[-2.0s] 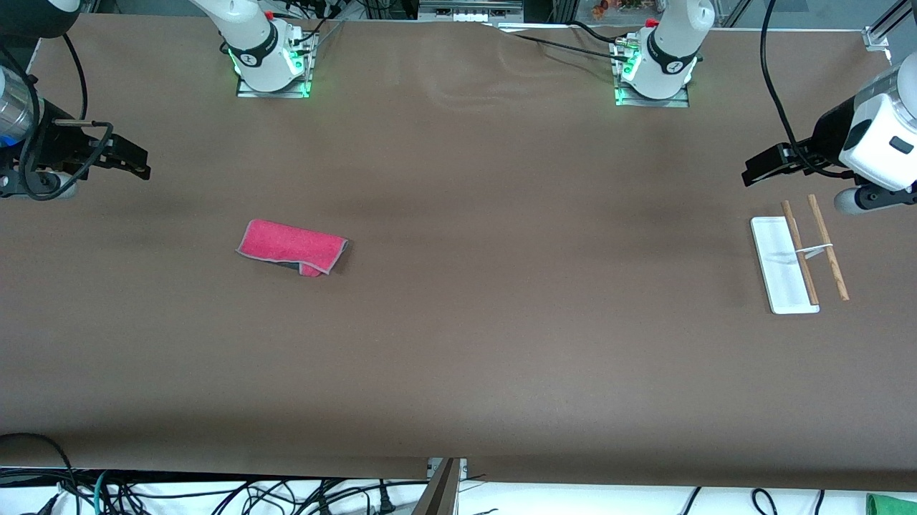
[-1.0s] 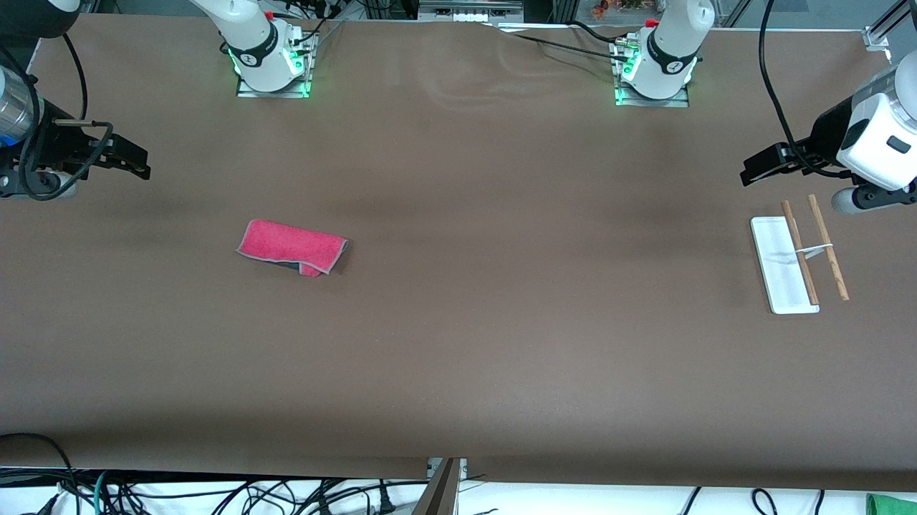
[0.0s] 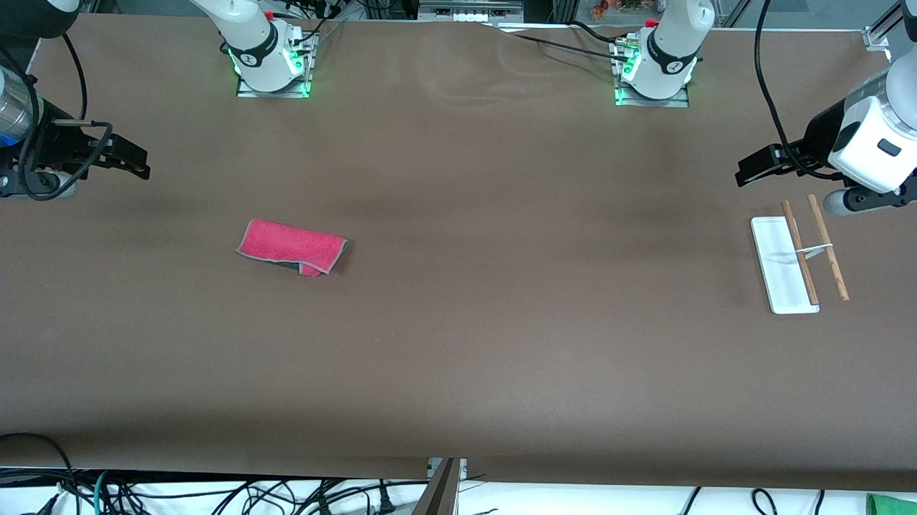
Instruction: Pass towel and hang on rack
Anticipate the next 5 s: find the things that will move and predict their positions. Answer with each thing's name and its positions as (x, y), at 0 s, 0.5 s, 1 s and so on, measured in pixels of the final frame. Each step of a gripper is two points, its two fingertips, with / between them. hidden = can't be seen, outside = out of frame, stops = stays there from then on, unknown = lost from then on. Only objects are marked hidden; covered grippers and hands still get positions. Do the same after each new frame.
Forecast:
robot's right gripper: (89, 174)/(145, 174) (97, 178)/(152, 176) (150, 214)/(197, 203) (194, 263)/(231, 242) (209, 267)/(241, 244) (217, 258)/(245, 233) (220, 259)/(248, 235) (230, 258)/(253, 239) (240, 252)/(247, 246) (242, 249)/(243, 249) (247, 249)/(248, 248)

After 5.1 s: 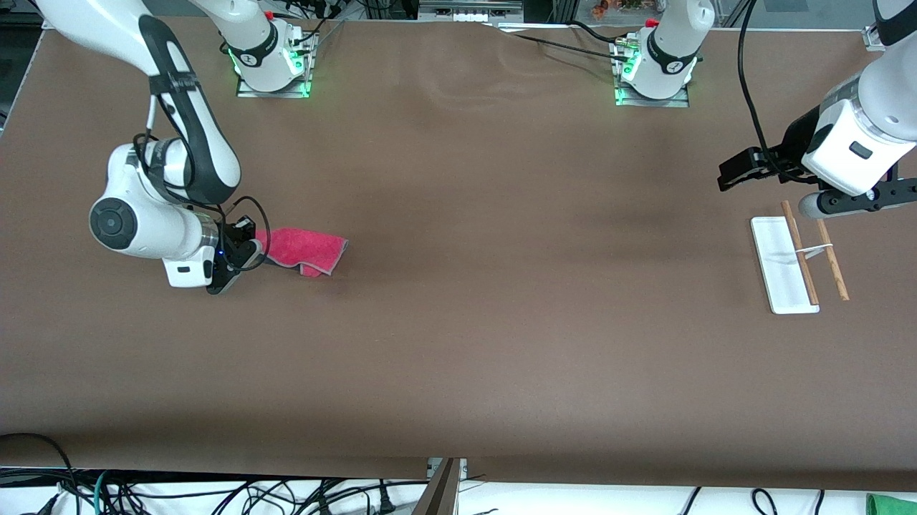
pink towel: (297, 250) (320, 260) (363, 255) (427, 213) (459, 193) (493, 171) (524, 152) (521, 152) (530, 147) stops
robot's left gripper: (722, 184)/(776, 177) (706, 186)/(761, 180) (673, 198)/(726, 198) (632, 214)/(673, 230) (590, 213)/(614, 242) (568, 216)/(575, 250) (551, 211)/(550, 241) (560, 189)/(546, 220) (565, 194)/(546, 223) (557, 184)/(532, 213) (547, 183)/(528, 203)
robot's right gripper: (251, 247)/(251, 246) (289, 235)/(289, 235) (354, 200)/(355, 200) (413, 167)/(414, 166) (471, 140)/(471, 139) (505, 118)/(505, 117) (528, 97)/(528, 97) (531, 92)/(532, 91) (531, 91)/(532, 90) (539, 87)/(540, 86) (540, 86)/(541, 86)

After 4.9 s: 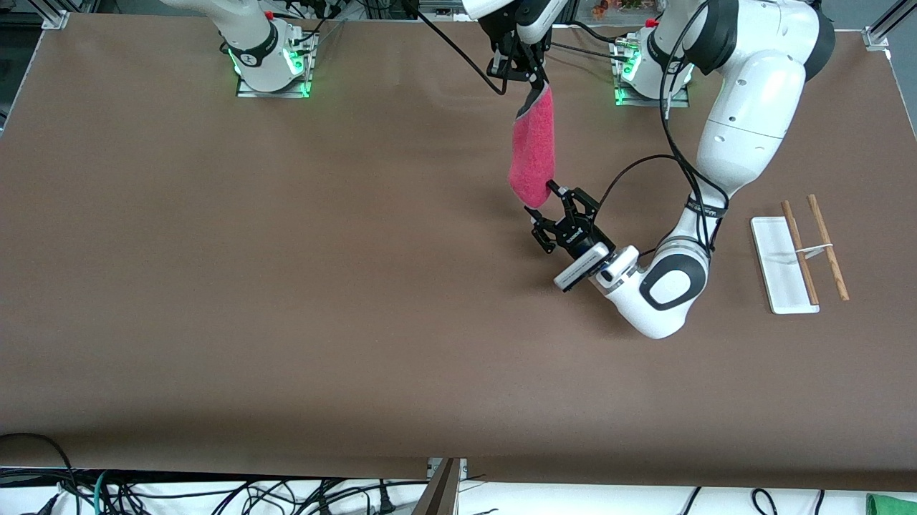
pink towel: (532, 146) (527, 140) (545, 163) (563, 186) (585, 212) (694, 244) (759, 236) (803, 243) (820, 249) stops
robot's left gripper: (549, 181)/(527, 204) (540, 193)/(539, 195) (543, 192)/(542, 193) (554, 192)/(553, 193) (622, 199)/(621, 200) (743, 214)/(742, 215) (823, 221)/(822, 222) (875, 221)/(875, 222) (898, 231)/(898, 232) (887, 244)/(888, 245) (891, 250)/(893, 253)
robot's right gripper: (540, 87)/(541, 86) (541, 85)/(542, 85) (540, 87)/(543, 83) (518, 104)/(548, 67) (441, 94)/(481, 53) (361, 103)/(408, 67) (277, 172)/(328, 149) (204, 212)/(252, 204) (132, 210)/(181, 211) (81, 175)/(136, 179) (69, 183)/(125, 187)

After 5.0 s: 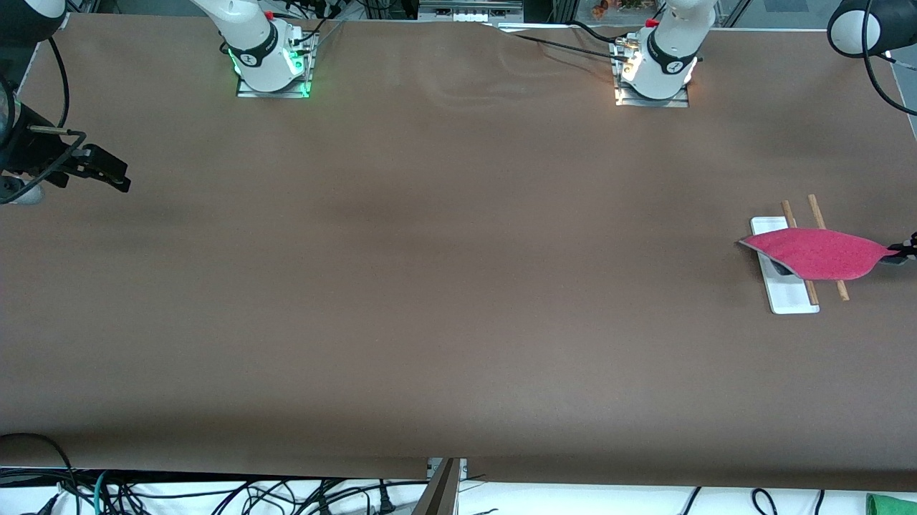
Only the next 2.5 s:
robot's left gripper: (892, 250)/(893, 253) (893, 241)/(905, 270) (901, 243)/outside (815, 245)/(853, 276) (738, 240)/(790, 259) (751, 235)/(807, 245)

